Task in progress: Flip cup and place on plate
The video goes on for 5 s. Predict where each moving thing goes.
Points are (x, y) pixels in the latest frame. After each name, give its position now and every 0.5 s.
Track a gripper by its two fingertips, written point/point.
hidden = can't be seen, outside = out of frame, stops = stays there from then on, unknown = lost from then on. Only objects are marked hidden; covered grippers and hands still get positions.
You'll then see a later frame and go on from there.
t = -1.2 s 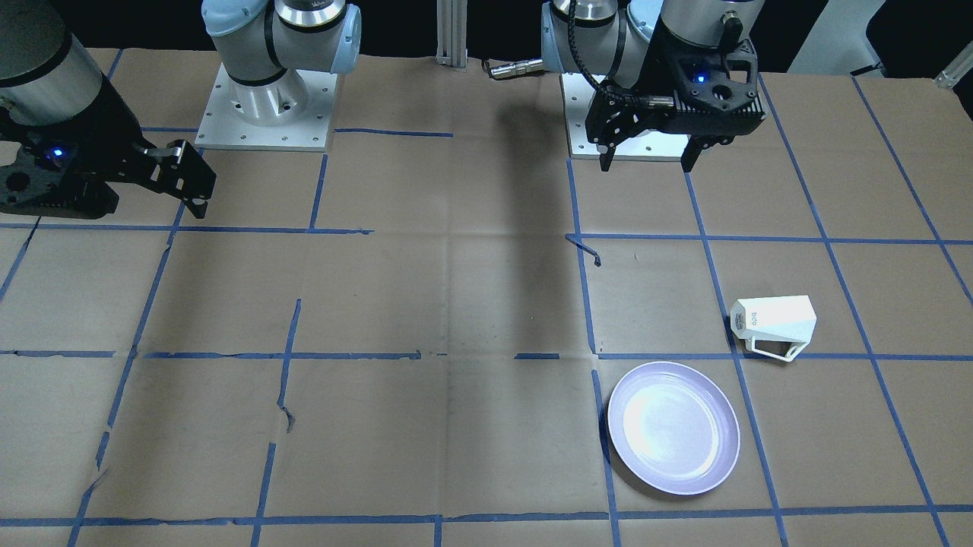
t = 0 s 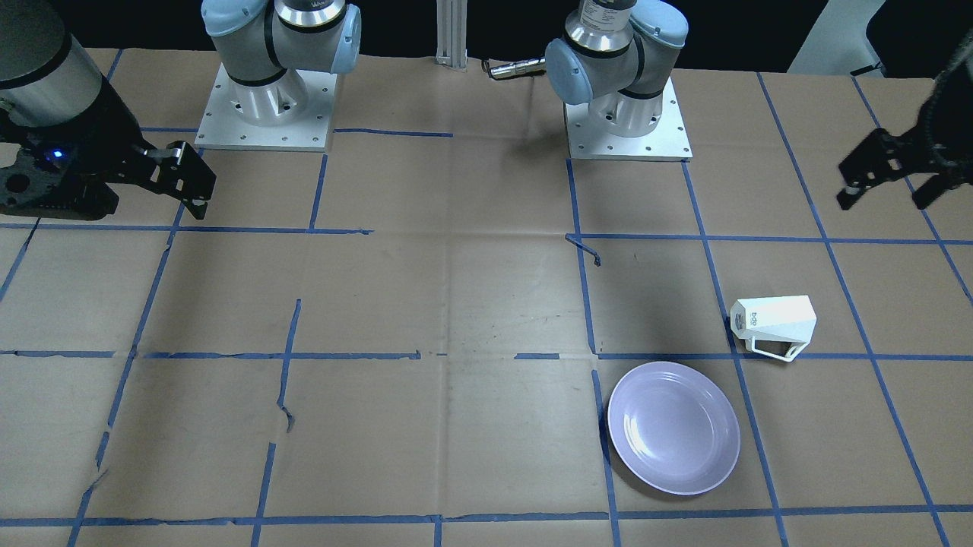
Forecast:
white faceted cup: (774, 324) (774, 324) (774, 324) (774, 324) (774, 324) (774, 324) (787, 313) (810, 292) (834, 272) (838, 291) (796, 328)
robot's left gripper: (904, 205)/(834, 206) outside/(924, 215) (949, 268)/(901, 253) (874, 313)/(857, 289) (808, 320)/(811, 292) (783, 318)/(798, 291) (780, 316)/(789, 300) (790, 303)/(791, 302) (839, 257)/(840, 256) (841, 267)/(841, 266) (782, 323)/(780, 323)

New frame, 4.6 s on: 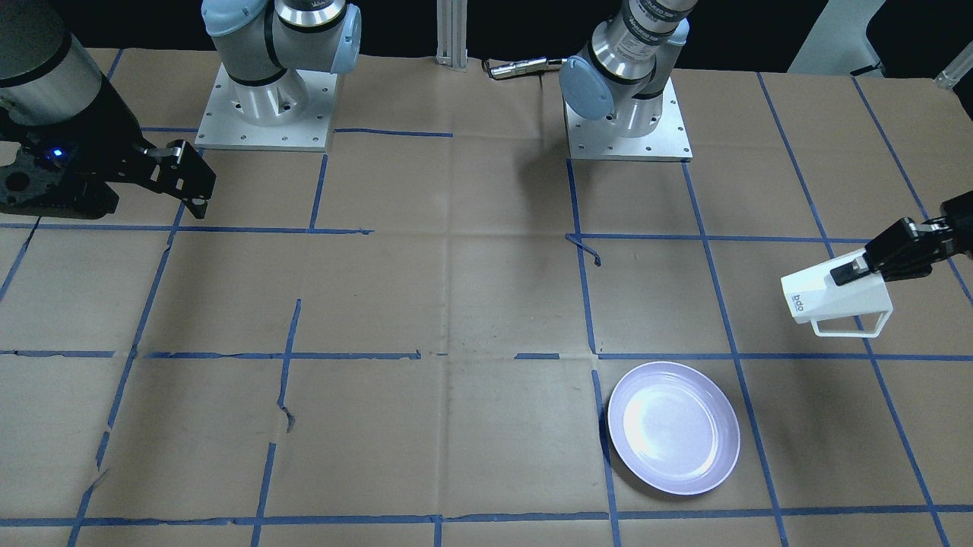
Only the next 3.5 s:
white faceted cup: (838, 296) (786, 336) (734, 375) (705, 394) (690, 399) (678, 402) stops
robot's left gripper: (832, 279)/(832, 278) (768, 331)/(766, 331) (702, 358)/(699, 357) (668, 396)/(666, 396) (657, 398)/(651, 398) (693, 387)/(647, 383) (702, 293)/(631, 292) (676, 214)/(602, 213)

